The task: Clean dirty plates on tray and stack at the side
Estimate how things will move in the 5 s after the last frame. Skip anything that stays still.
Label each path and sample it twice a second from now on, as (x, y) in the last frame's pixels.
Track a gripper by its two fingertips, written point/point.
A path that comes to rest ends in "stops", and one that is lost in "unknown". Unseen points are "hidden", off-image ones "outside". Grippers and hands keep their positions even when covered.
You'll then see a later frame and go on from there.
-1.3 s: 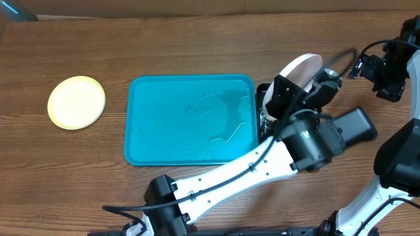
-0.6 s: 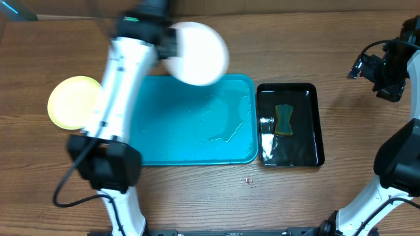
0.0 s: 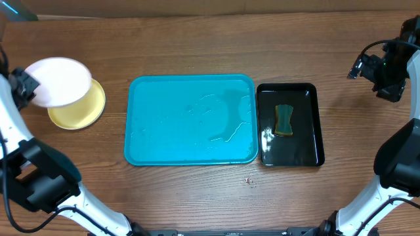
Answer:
white plate: (57, 82) (74, 102) stops
robot's left gripper: (30, 99)/(30, 99) (31, 115)/(45, 100) (50, 106)/(69, 81) stops
robot's right gripper: (348, 78)/(377, 95) (348, 78)/(377, 95) (348, 78)/(377, 95) (348, 78)/(377, 94) (349, 69)/(379, 85) (368, 82)/(418, 88) outside (376, 187)/outside (336, 130)/(379, 123) (322, 127)/(360, 123) (309, 130)/(343, 127)

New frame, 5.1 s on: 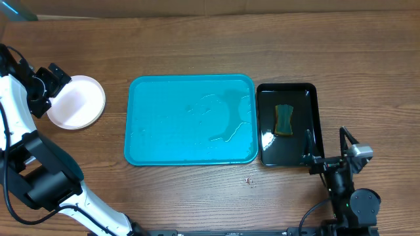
robot's left gripper: (52, 105)/(71, 80) (52, 105)/(71, 80) (52, 105)/(71, 80) (52, 105)/(71, 80) (77, 84)/(102, 63) (86, 52)/(126, 39) (91, 131)/(130, 120) (72, 127)/(114, 127) (101, 131)/(134, 127) (114, 141)/(146, 136) (118, 138)/(152, 138)

